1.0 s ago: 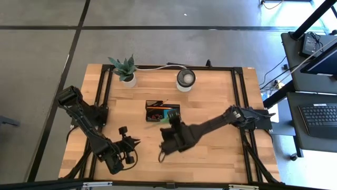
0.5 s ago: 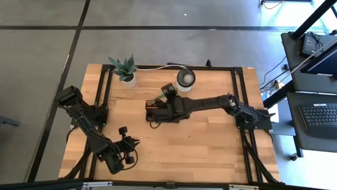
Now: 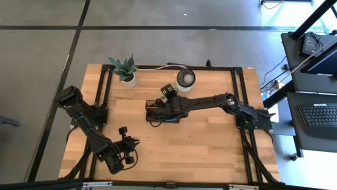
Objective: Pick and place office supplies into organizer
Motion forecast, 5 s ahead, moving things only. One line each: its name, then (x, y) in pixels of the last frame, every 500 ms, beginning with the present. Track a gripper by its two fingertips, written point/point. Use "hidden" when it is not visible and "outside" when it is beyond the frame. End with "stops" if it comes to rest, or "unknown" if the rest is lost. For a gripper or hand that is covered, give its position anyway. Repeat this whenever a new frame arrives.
green-handled scissors: (167, 95) (166, 98) (164, 99) (164, 99) stops
robot's left gripper: (139, 141)/(140, 142) (139, 141)/(140, 142) (139, 140)/(140, 142) (139, 141)/(140, 142) (139, 141)/(140, 142) (139, 141)/(140, 142) (139, 141)/(140, 142) (139, 135)/(140, 136) (149, 131)/(149, 132) (146, 102)/(146, 103) (132, 86)/(132, 87)
robot's right gripper: (174, 93)/(172, 91) (173, 95)/(171, 93) (170, 96)/(168, 95) (170, 97)/(167, 95) (170, 98)/(167, 95) (170, 99)/(166, 96) (169, 100)/(163, 96) (178, 112)/(177, 103) (183, 122)/(184, 113) (191, 101)/(193, 93) (207, 90)/(209, 82)

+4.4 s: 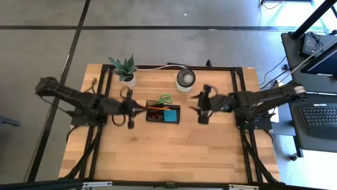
robot's left gripper: (148, 110)/(148, 111) (133, 88)/(134, 89) (129, 87)/(130, 88) (128, 87)/(128, 88) (129, 87)/(129, 88) stops
robot's right gripper: (188, 108)/(189, 99) (205, 89)/(208, 82) (218, 90)/(221, 82) (216, 93)/(219, 86) (212, 95)/(215, 88) stops

